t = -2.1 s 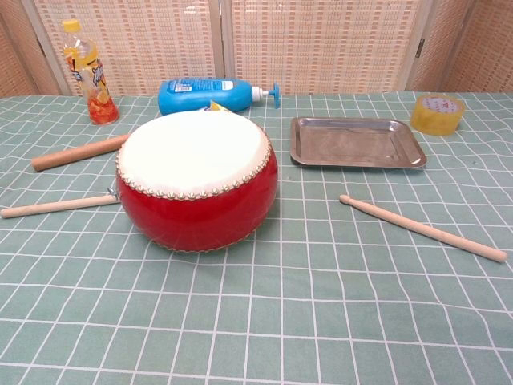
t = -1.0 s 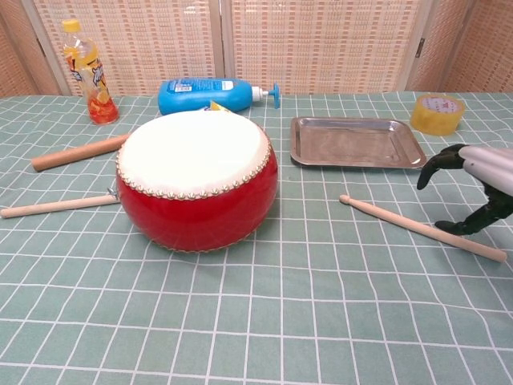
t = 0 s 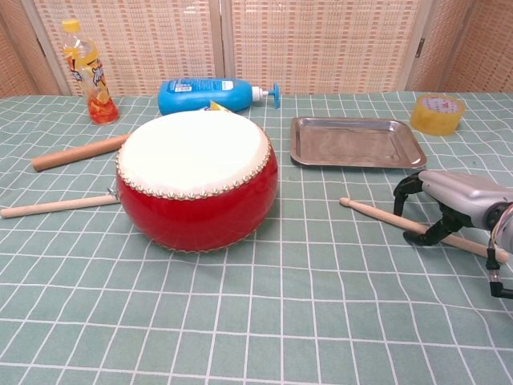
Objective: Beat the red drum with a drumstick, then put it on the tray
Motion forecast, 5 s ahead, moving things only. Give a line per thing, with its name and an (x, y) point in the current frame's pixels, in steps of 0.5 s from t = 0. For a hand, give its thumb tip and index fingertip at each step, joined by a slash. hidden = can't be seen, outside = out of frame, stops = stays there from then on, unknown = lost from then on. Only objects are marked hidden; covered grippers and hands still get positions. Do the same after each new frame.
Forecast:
wooden drumstick: (424, 229) (407, 210) (401, 175) (399, 152) (406, 155) (435, 154) (434, 155) (420, 159) (419, 166) (440, 151) (440, 109)
black and silver robot hand: (405, 235)/(398, 216) (397, 215)/(391, 202) (398, 177)/(381, 169) (399, 154)/(370, 150) (407, 158)/(376, 154) (430, 162)/(398, 155) (409, 175)/(391, 162) (387, 186)/(384, 177) (392, 192)/(394, 199) (401, 168)/(405, 178) (406, 131)/(409, 142)

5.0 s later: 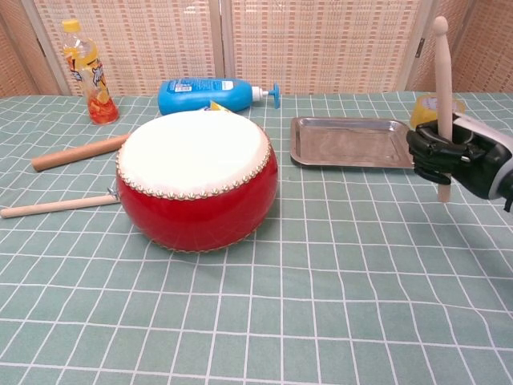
wooden drumstick: (445, 111) (367, 72) (270, 80) (249, 91) (258, 84) (267, 77) (271, 88) (272, 83) (274, 83) (278, 92) (306, 82)
black and silver robot hand: (409, 135)/(413, 146) (370, 72)/(357, 87) (281, 74)/(275, 87) (249, 81)/(251, 95) (258, 73)/(260, 87) (267, 63)/(270, 79) (270, 74)/(272, 88) (272, 69)/(274, 84) (274, 70)/(276, 85) (277, 78)/(279, 93) (308, 70)/(307, 87)

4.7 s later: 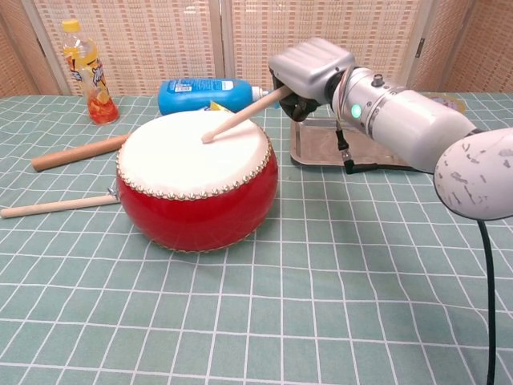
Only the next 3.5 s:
wooden drumstick: (280, 94) (329, 71) (364, 88) (363, 112) (352, 125) (347, 139) (341, 135) (337, 128)
black and silver robot hand: (277, 81)/(280, 95) (334, 61)/(330, 79) (373, 79)/(366, 98) (375, 103)/(369, 120) (362, 130)/(359, 121) (361, 142)/(358, 96) (374, 125)/(367, 78) (386, 106)/(376, 65)

